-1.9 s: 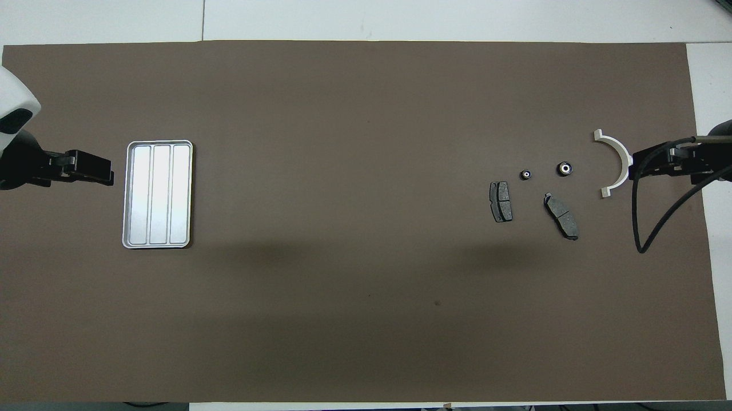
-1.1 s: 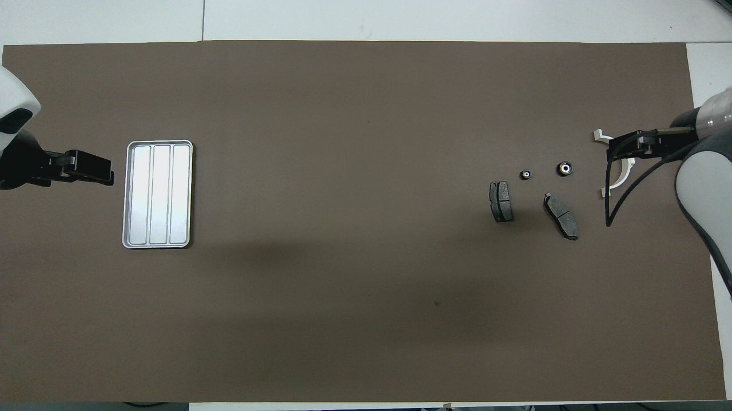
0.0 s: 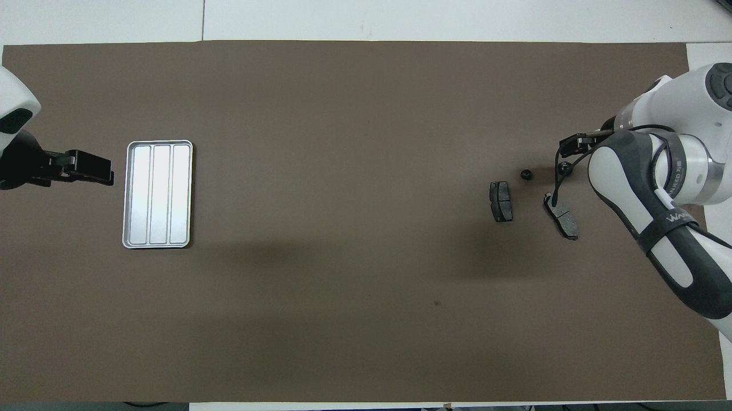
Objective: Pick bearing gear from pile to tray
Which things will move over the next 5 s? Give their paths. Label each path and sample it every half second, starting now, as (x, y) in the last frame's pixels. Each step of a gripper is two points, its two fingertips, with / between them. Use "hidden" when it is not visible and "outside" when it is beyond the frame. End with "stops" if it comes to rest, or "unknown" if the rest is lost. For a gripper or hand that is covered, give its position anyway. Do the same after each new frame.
robot's right gripper: (605, 151)/(564, 153) (594, 162)/(554, 165) (588, 169)/(549, 172) (587, 169)/(548, 172) (580, 170)/(552, 173) (576, 165)/(561, 167) (558, 128)/(541, 128) (398, 177)/(382, 177) (370, 198)/(356, 199) (371, 205)/(357, 206) (405, 188)/(366, 185)

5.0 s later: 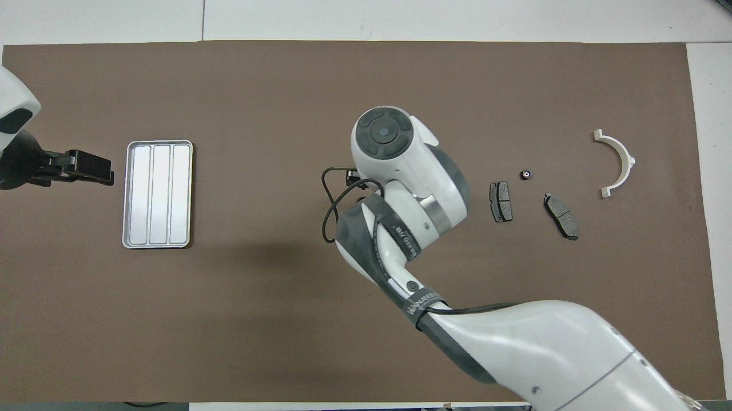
robot's left gripper: (106, 177)/(46, 179) (106, 177)/(46, 179) (107, 177)/(47, 179) (147, 173)/(87, 182) (260, 174)/(208, 190) (351, 178)/(310, 196) (377, 180)/(342, 201) (378, 186)/(344, 206) (376, 190)/(345, 208) (371, 198)/(358, 205) (339, 184)/(326, 192)
robot's right gripper: (407, 187)/(367, 184) (543, 128)/(493, 131) (568, 124)/(523, 128) (563, 141)/(521, 146) (559, 155)/(518, 162) (555, 164)/(515, 171) (550, 171)/(514, 178) (546, 173)/(511, 180) (537, 177)/(517, 181) (533, 173)/(524, 174) (552, 153)/(542, 154)

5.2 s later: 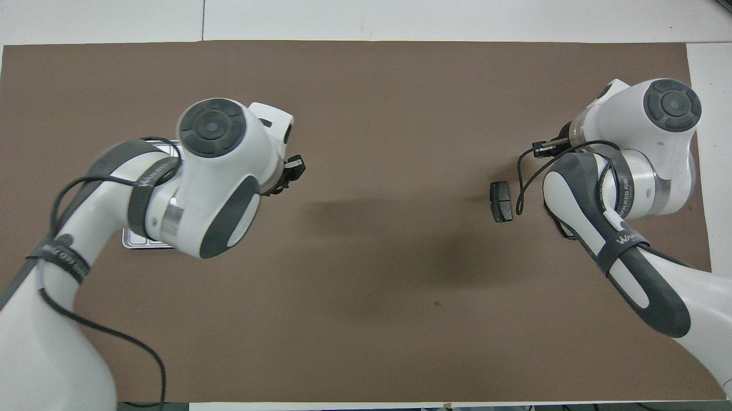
larger black bearing gear: hidden (185, 196) (150, 204) (155, 213) (157, 219) stops
robot's left gripper: (283, 182)/(268, 189) (165, 194)/(148, 198) (157, 205)/(141, 208) (152, 211)/(137, 214) (161, 216)/(146, 219) (162, 216)/(146, 220) (166, 193)/(125, 202) (197, 167)/(156, 180) (274, 160)/(234, 178) (354, 155)/(317, 173) (363, 170)/(331, 187)
robot's right gripper: (552, 151)/(543, 152) (462, 152)/(451, 152) (376, 196)/(365, 196) (369, 203)/(359, 203) (367, 205)/(357, 205) (368, 207)/(358, 207) (439, 162)/(395, 158) (634, 90)/(579, 102) (721, 120)/(656, 124) (683, 152)/(623, 151) (645, 158)/(585, 159)

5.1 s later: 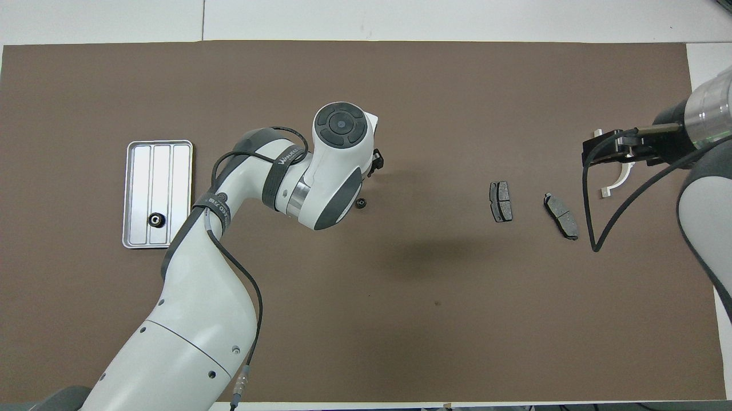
smaller black bearing gear: (361, 203) hidden hidden hidden hidden (164, 170) (156, 172) (156, 177) (162, 182) stops
robot's left gripper: (365, 172)/(333, 188) (373, 185)/(345, 200) (374, 190)/(348, 204) (368, 197)/(359, 202) (337, 183)/(328, 189) (200, 169)/(190, 173) (156, 173)/(146, 176) (157, 174)/(148, 177) (165, 180)/(155, 183) (169, 171)/(138, 180) (91, 152)/(41, 169)
robot's right gripper: (646, 159)/(587, 160) (650, 178)/(590, 179) (680, 179)/(615, 179) (679, 184)/(618, 183) (677, 191)/(616, 191) (678, 193)/(618, 192) (689, 193)/(626, 193) stops

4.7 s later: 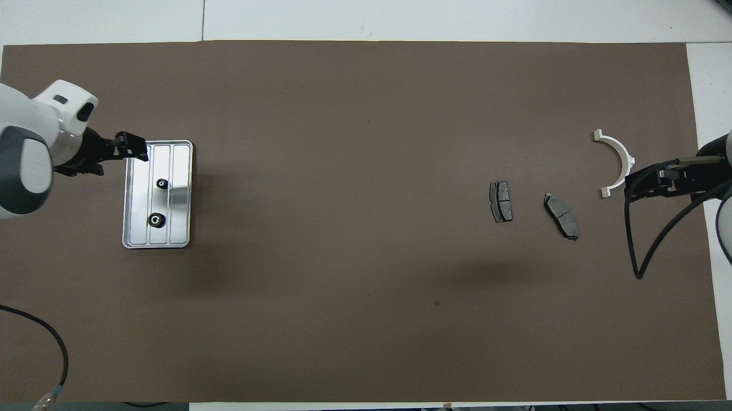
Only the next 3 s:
robot's left gripper: (142, 155)/(100, 169) (54, 183)/outside (54, 192)/outside (46, 171)/outside (46, 172)/outside (34, 174)/outside (49, 178)/outside

